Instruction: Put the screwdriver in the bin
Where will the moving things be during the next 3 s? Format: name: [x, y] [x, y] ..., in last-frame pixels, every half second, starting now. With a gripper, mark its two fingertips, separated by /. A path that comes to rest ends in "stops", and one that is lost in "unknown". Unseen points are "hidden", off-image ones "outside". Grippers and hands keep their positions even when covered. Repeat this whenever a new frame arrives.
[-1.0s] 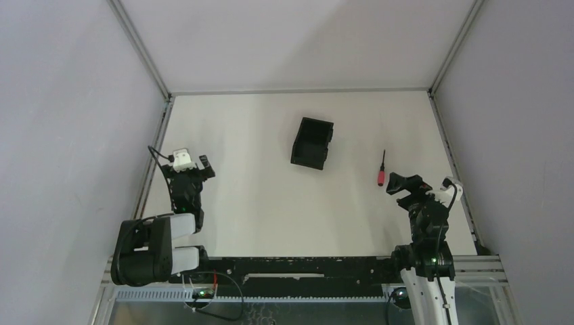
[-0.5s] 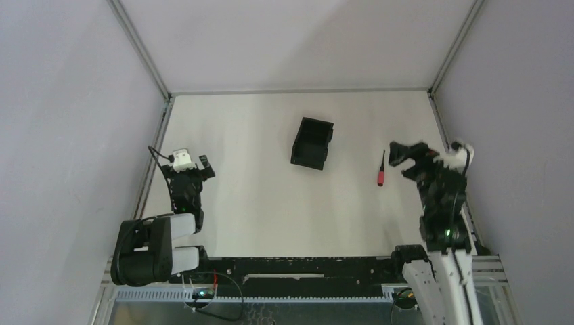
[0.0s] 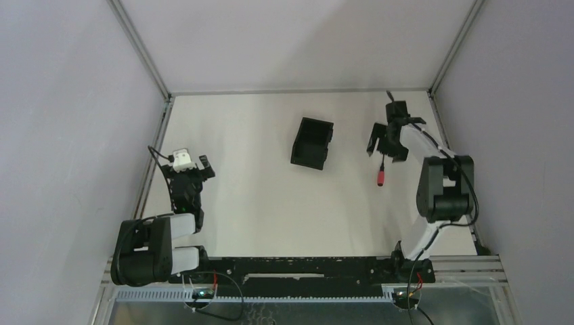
red-handled screwdriver: [382, 171] [380, 170] [394, 133] [340, 127] [314, 133] [314, 148] [314, 151]
right gripper: [370, 155]/[394, 162] [376, 168]/[383, 170] [392, 131]/[397, 132] [338, 126]/[344, 126] [311, 133]/[317, 132] [311, 147]/[317, 146] [306, 137]/[325, 138]

